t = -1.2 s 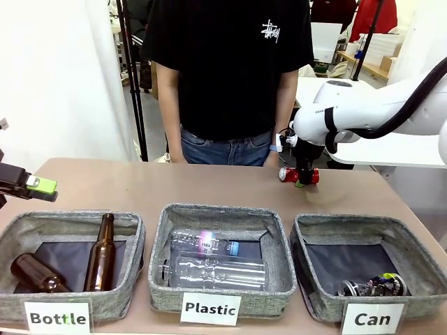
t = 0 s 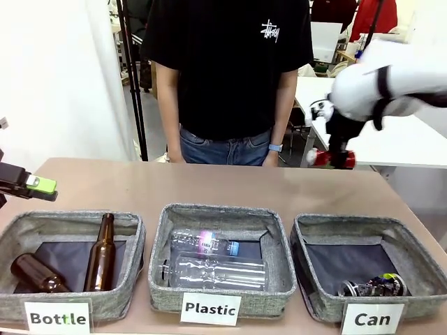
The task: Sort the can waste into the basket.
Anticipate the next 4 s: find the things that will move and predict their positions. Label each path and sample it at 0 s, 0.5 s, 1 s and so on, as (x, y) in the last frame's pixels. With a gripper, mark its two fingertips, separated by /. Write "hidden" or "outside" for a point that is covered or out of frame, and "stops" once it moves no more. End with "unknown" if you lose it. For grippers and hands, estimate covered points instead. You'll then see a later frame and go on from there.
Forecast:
crushed red can: (331, 158) (366, 192) (389, 227) (365, 257) stops
robot's right gripper: (327, 162)/(327, 170) (376, 198)/(379, 211) (384, 216)/(390, 239) (380, 211)/(388, 236) (376, 203)/(383, 232) (341, 180)/(335, 190) (334, 161)/(340, 147) (327, 182)/(331, 172) (332, 178)/(337, 167)

